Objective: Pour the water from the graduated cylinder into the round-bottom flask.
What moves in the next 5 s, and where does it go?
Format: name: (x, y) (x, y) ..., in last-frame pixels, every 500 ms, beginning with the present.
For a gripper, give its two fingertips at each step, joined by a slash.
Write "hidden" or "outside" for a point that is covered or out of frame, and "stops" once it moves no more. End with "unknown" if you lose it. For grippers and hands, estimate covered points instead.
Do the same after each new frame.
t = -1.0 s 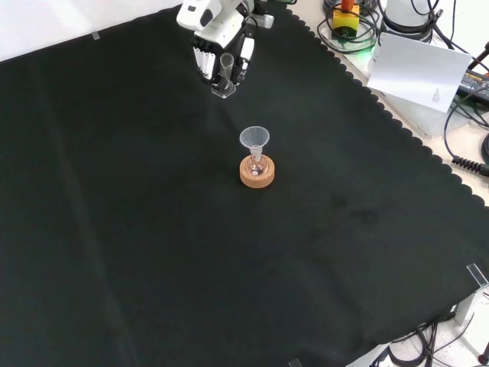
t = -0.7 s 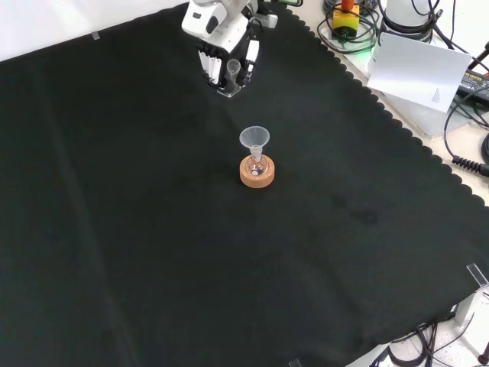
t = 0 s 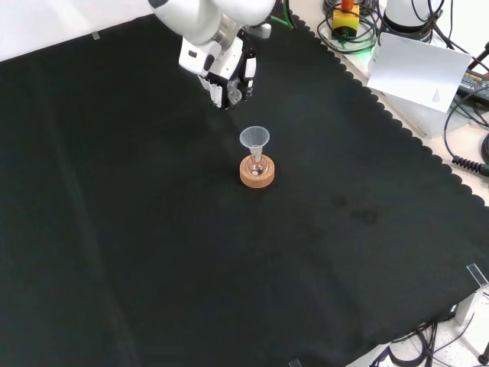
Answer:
clear graduated cylinder: (232, 91) (238, 94) (247, 96) (251, 98) (254, 100) stops
robot gripper: (224, 100)/(243, 94) (230, 104)/(248, 96) (238, 106)/(256, 96) (241, 108)/(260, 97) stops

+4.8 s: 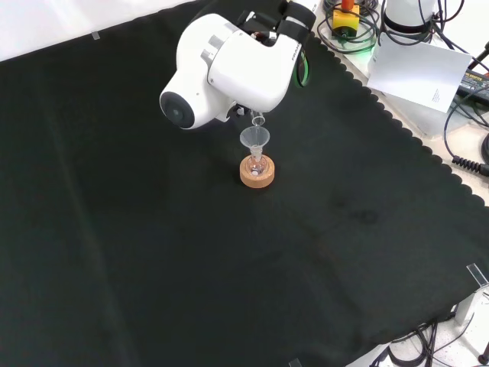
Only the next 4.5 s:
clear graduated cylinder: (254, 102) (254, 102) (254, 102) (254, 103) (254, 104) (253, 105) (253, 106) (251, 105) (250, 96) (244, 89)
robot gripper: (244, 111)/(263, 98) (242, 109)/(262, 97) (242, 109)/(262, 97) (243, 109)/(262, 97) (243, 109)/(262, 97) (243, 110)/(262, 98) (242, 112)/(261, 100) (241, 112)/(261, 99) (240, 103)/(259, 92) (236, 98)/(254, 88)

